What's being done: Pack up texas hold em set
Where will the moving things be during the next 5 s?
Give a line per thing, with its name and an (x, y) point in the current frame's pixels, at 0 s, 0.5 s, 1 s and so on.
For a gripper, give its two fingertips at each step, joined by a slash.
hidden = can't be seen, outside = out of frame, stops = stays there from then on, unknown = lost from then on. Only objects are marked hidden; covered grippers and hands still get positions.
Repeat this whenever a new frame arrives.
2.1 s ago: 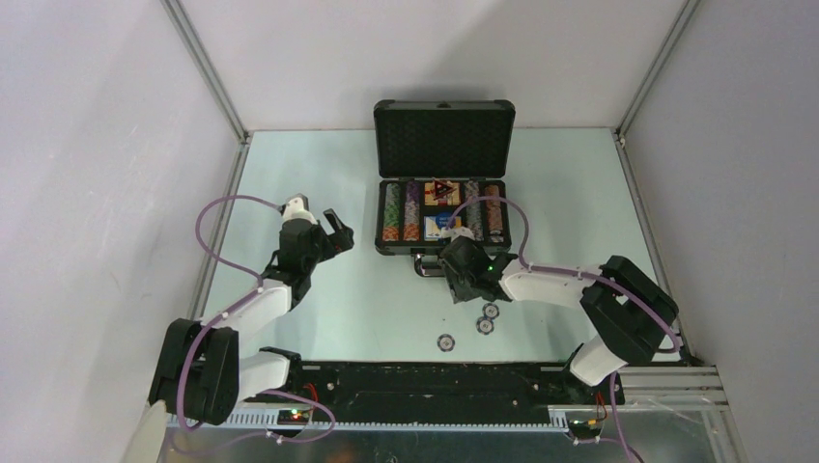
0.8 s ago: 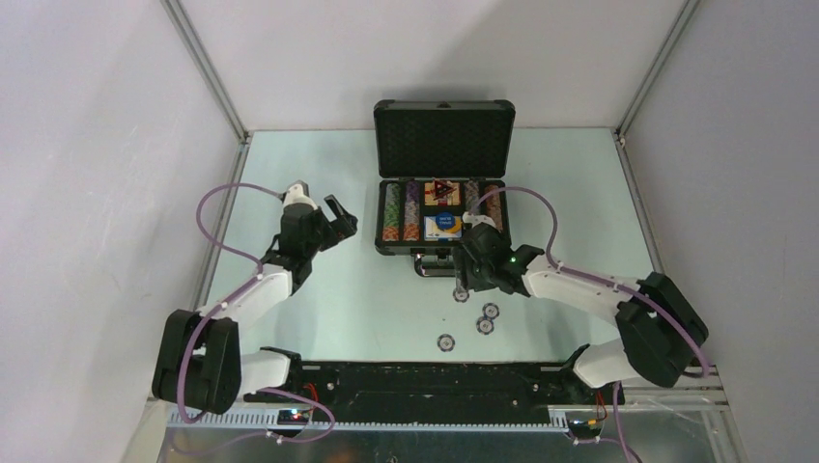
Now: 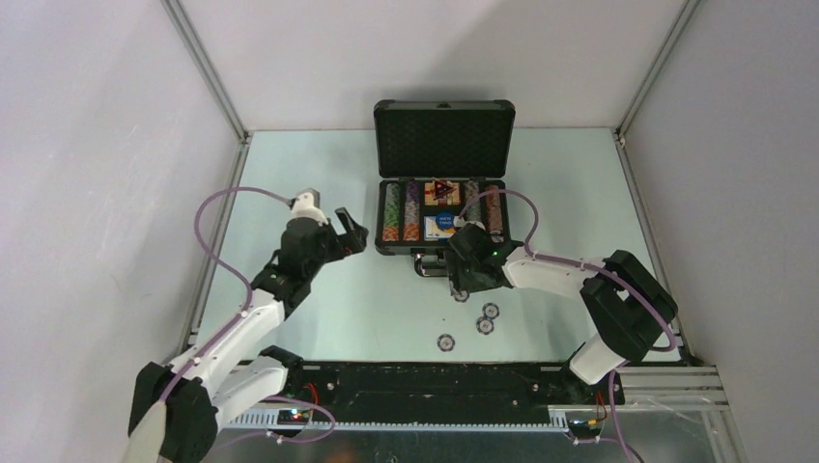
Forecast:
robot's left gripper: (335, 238)/(365, 230) (354, 261)/(386, 261) stops
robot's right gripper: (453, 290)/(476, 286) (451, 294)/(469, 290) (452, 296)/(467, 293) (453, 296)/(466, 293) (454, 308)/(467, 305) (451, 281)/(475, 279) (450, 279)/(466, 277) (451, 280)/(463, 279) (445, 297)/(457, 296) (451, 314)/(467, 311) (451, 318)/(471, 316)

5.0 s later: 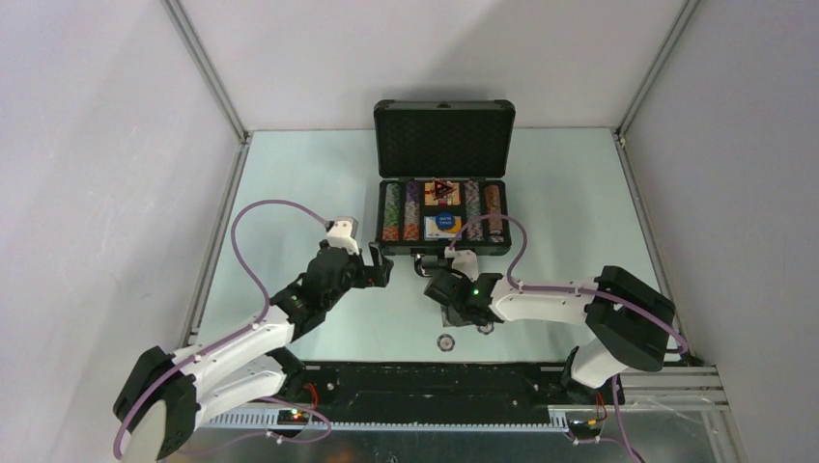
robot's right gripper: (451, 318)/(471, 315) (453, 320)/(469, 318) (458, 320)/(471, 318) (466, 316)/(480, 314) (452, 327)/(477, 322) (440, 330)/(465, 325) (433, 325)/(460, 319) (434, 341)/(457, 335) (434, 345)/(455, 339) (437, 344)/(453, 340) (440, 341)/(454, 338)

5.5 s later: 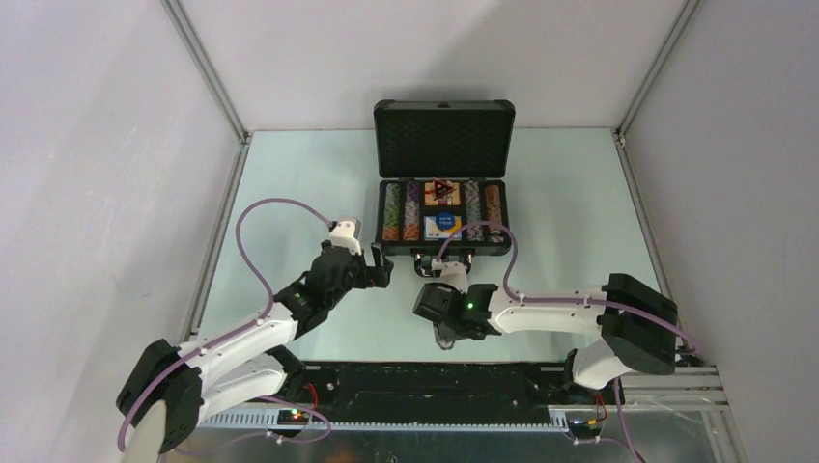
grey-white poker chip: (445, 342) hidden hidden (444, 342) hidden hidden hidden hidden hidden hidden (466, 317)
robot's right gripper: (441, 332)/(457, 329) (438, 342)/(456, 337) (440, 341)/(454, 338) (442, 337)/(455, 334) (436, 338)/(458, 333) (434, 342)/(454, 337) (437, 342)/(453, 337) (441, 340)/(455, 336) (451, 334)/(465, 331) (463, 326)/(477, 324) (481, 321)/(495, 319)

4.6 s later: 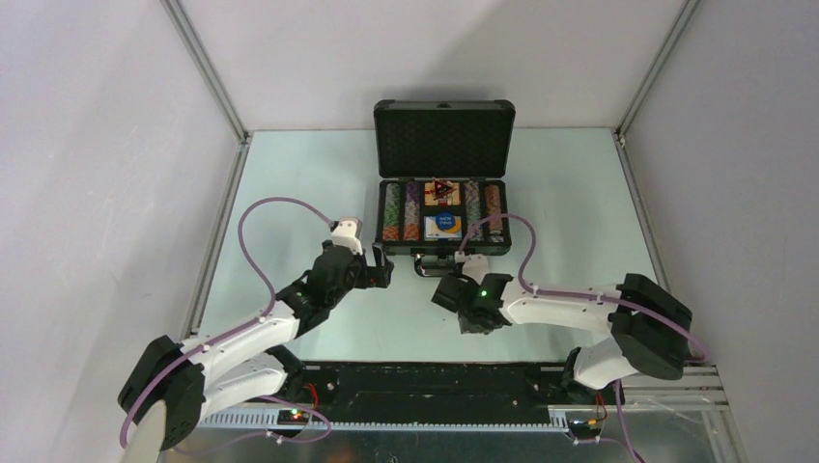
robot's right gripper: (471, 324)/(485, 321) (480, 321)/(494, 319) (477, 323)/(497, 321) (470, 312)/(491, 309) (454, 313)/(474, 309) (454, 315)/(473, 310) (454, 316)/(473, 311) (458, 318)/(476, 313) stops

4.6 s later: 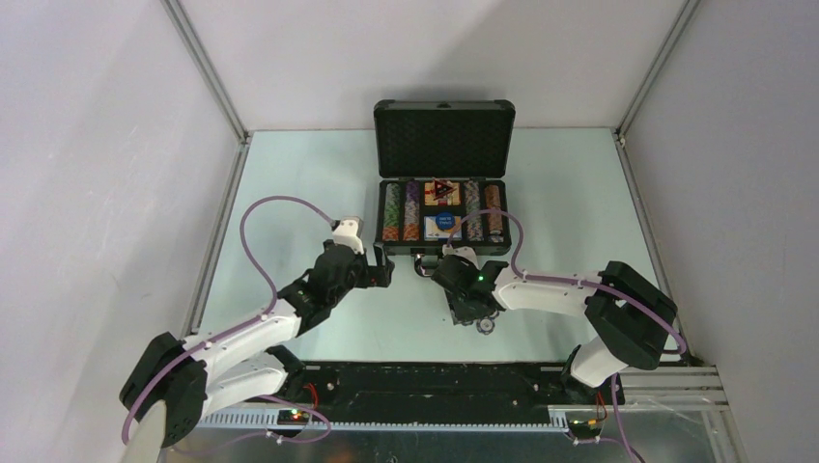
grey-white poker chip: (466, 317) (466, 317) hidden hidden hidden (473, 297) (473, 297) (477, 305) (481, 314) (485, 323) (486, 324)
robot's right gripper: (459, 318)/(474, 314) (460, 318)/(473, 314) (464, 315)/(475, 311) (463, 306)/(482, 301) (465, 297)/(488, 293) (465, 294)/(481, 291) (467, 293)/(481, 291) (469, 289)/(483, 286) (471, 290)/(486, 287) (480, 314)/(495, 311) (481, 319)/(495, 317)

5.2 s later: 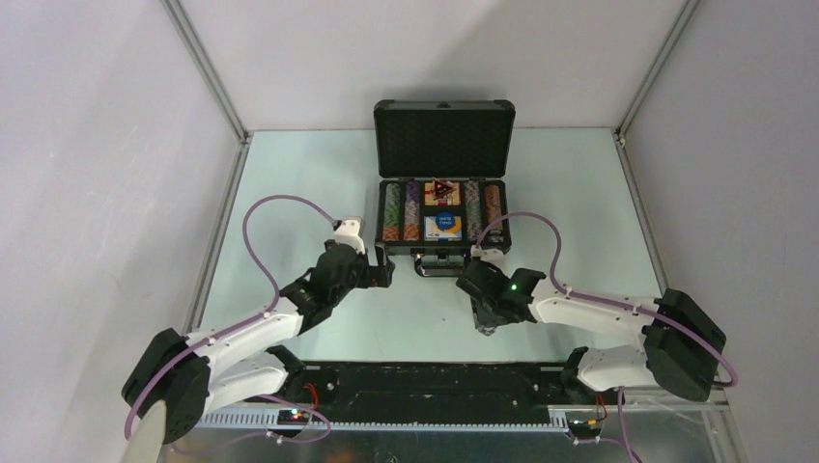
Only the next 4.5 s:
grey-white poker chip: hidden hidden (505, 308) (505, 308) (505, 308) (504, 308) (485, 308) (479, 307) stops
robot's right gripper: (480, 321)/(495, 318) (477, 320)/(496, 317) (495, 306)/(518, 308) (497, 306)/(517, 308) (498, 305)/(512, 306) (501, 305)/(514, 306) (499, 305)/(512, 306) (481, 305)/(505, 305) (469, 303)/(488, 302) (468, 302)/(485, 301)

